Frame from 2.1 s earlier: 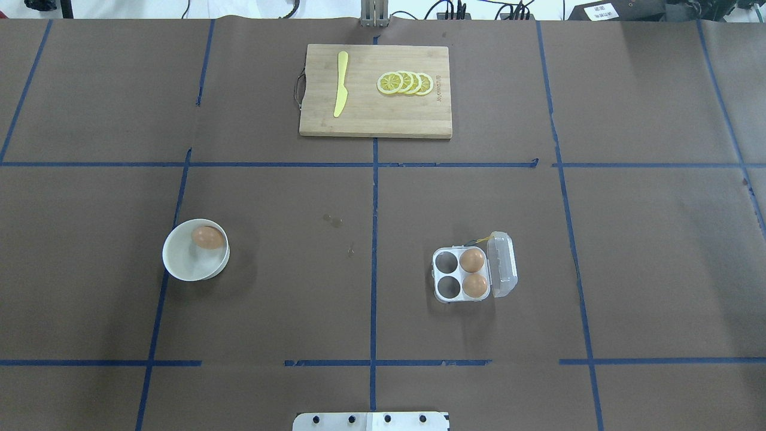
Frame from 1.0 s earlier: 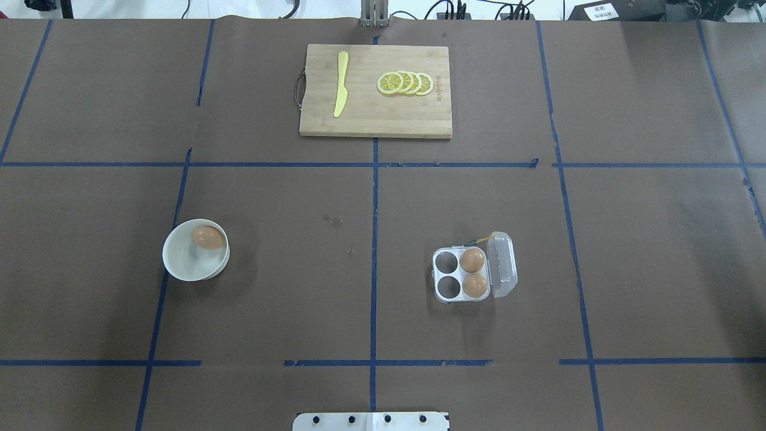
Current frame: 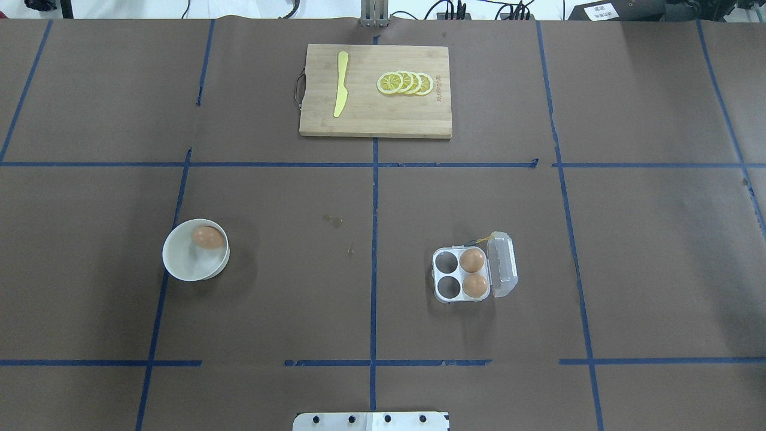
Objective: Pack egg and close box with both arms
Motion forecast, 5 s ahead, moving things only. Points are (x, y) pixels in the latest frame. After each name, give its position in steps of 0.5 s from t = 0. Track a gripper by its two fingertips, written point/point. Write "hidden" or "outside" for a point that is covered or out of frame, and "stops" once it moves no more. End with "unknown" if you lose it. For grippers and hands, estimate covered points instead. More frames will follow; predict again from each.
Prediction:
robot's left gripper: outside outside (66, 160)/(100, 172) (136, 207)/(172, 211) (182, 220)/(218, 223) (189, 224)/(222, 227) (189, 233)/(223, 236) (193, 243)/(227, 247) stops

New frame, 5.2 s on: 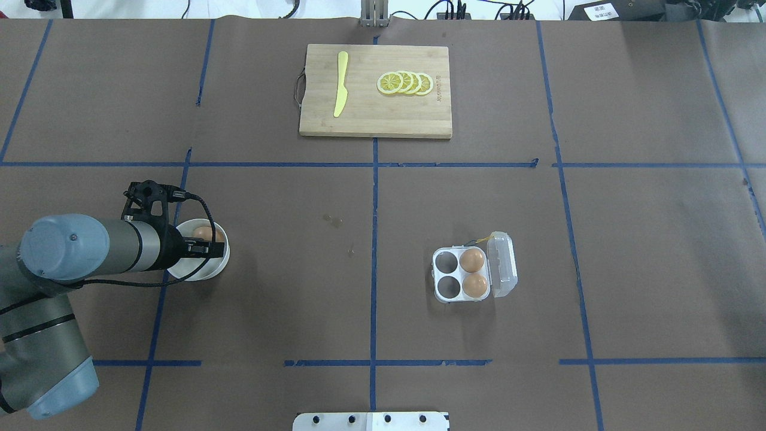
robot's left gripper: (191, 244)/(223, 248) (191, 243)/(223, 247) (190, 239)/(223, 243) (193, 233)/(225, 236) (194, 231)/(224, 234) (197, 231)/(223, 234) (201, 228)/(217, 230) (197, 229)/(217, 231) (191, 229)/(220, 232) stops

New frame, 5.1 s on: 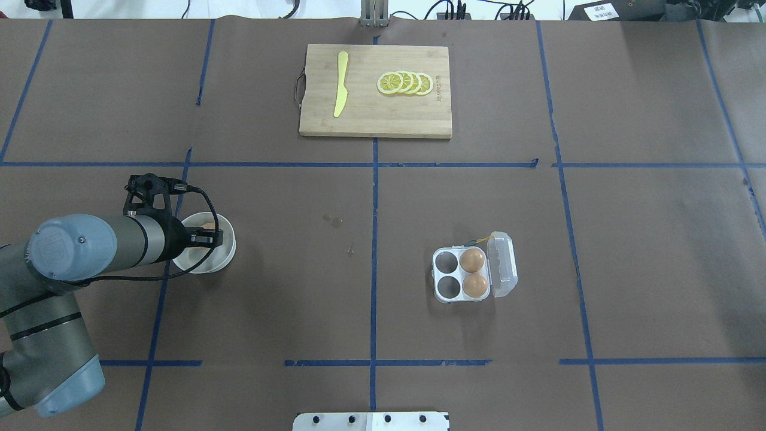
brown egg: (209, 233) (210, 232) (211, 231) (210, 228) (209, 222) (270, 205) (336, 188) (384, 213) (429, 237) (445, 254) (455, 265)
robot's left gripper: (197, 232)/(222, 235) (198, 232)/(224, 235) (200, 233)/(224, 236) (202, 230)/(224, 232) (201, 224)/(223, 226) (244, 202)/(264, 205) (331, 187)/(349, 196) (402, 211)/(417, 230) (428, 227)/(440, 250) (446, 242)/(457, 265) (456, 256)/(466, 279)

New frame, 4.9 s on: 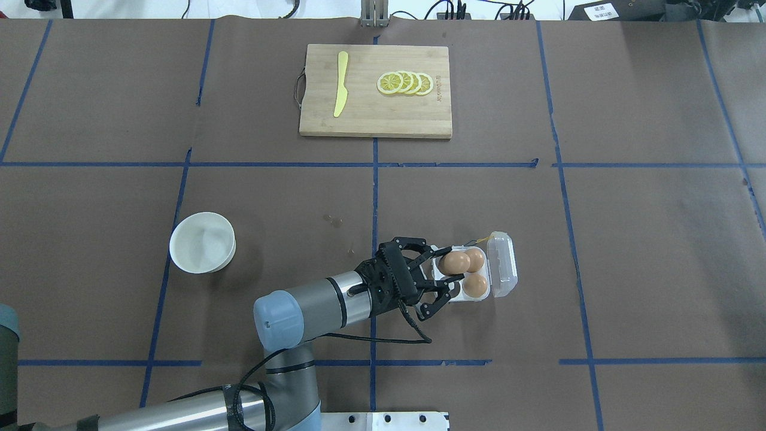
brown egg: (454, 263) (460, 272) (460, 273) (460, 273) (457, 277) (452, 282) stops
robot's left gripper: (454, 253)/(465, 276) (459, 262)/(469, 286) (459, 263)/(469, 287) (459, 263)/(469, 287) (459, 262)/(470, 288) (459, 263)/(471, 290) (463, 261)/(474, 289) (472, 240)/(486, 268) (403, 201)/(425, 236) (291, 134)/(325, 167) (146, 64)/(181, 102)

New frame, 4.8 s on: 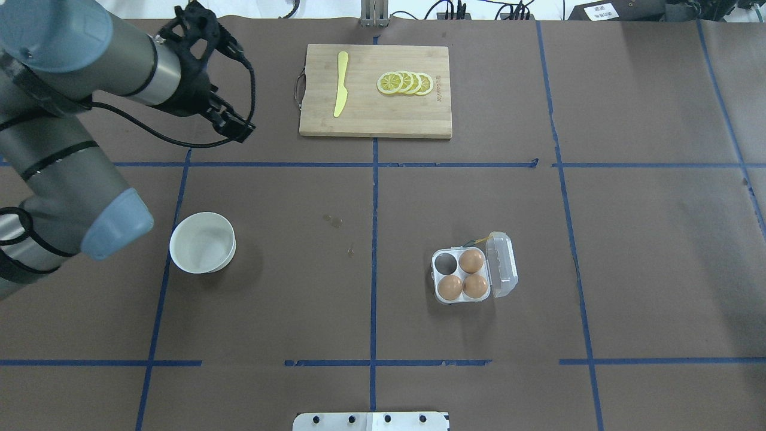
robot's left gripper: (216, 93)/(250, 128) (33, 45)/(76, 81) outside outside outside outside outside outside outside outside outside
robot's right gripper: outside outside outside outside (663, 231)/(706, 223) (546, 260)/(588, 256) (459, 263)/(502, 262) (476, 248)/(522, 249) (551, 213)/(598, 206) (708, 173)/(753, 156) outside

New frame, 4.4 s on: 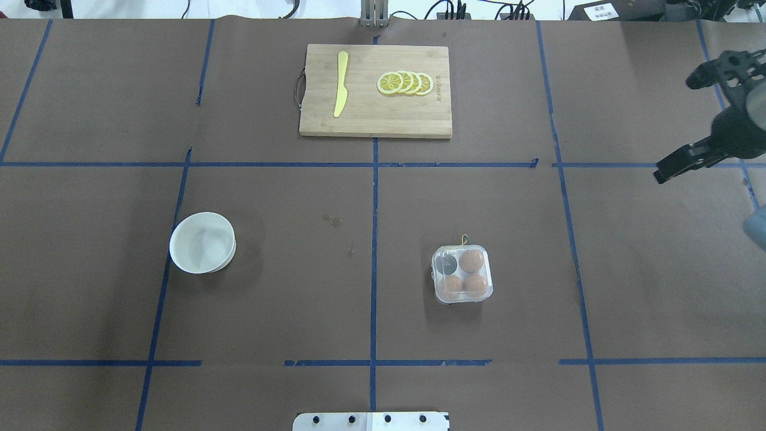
robot's right gripper: (665, 179)/(711, 164) outside outside outside outside outside stops

